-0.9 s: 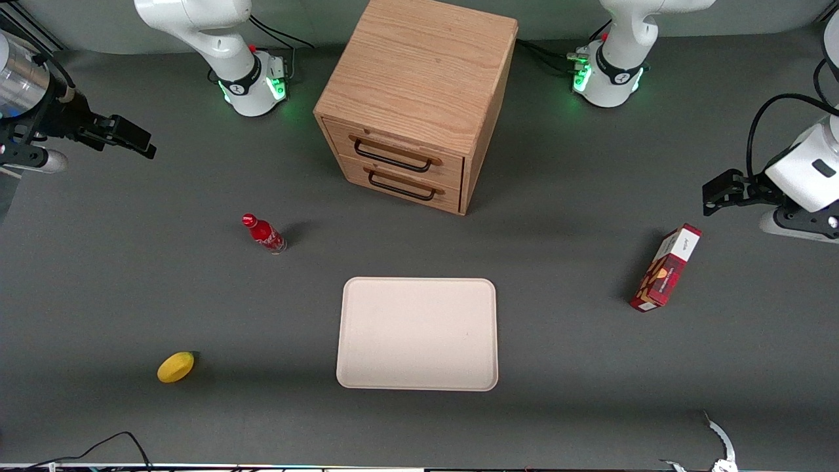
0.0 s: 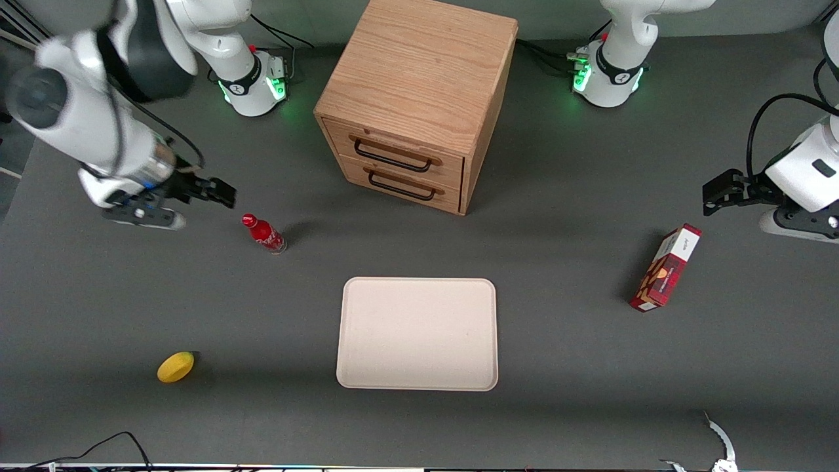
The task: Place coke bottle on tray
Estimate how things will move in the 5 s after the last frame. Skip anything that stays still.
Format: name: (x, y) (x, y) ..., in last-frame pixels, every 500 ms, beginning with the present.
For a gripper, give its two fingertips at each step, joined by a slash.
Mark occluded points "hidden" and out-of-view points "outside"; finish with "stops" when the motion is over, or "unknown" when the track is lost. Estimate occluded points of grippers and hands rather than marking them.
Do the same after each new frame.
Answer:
red coke bottle: (265, 233) (265, 233) (265, 233) (270, 241) (290, 268) (310, 296) (349, 342) (345, 349) (352, 349) stops
left gripper: (232, 206)/(235, 193) (243, 214)/(247, 202) (253, 223)/(259, 211) (265, 237)/(271, 225) (278, 265)/(284, 253) (292, 293)/(298, 281) (334, 343)/(338, 331) (336, 350)/(341, 340) (344, 350)/(348, 340) (344, 350)/(348, 341) (240, 237)/(245, 218)

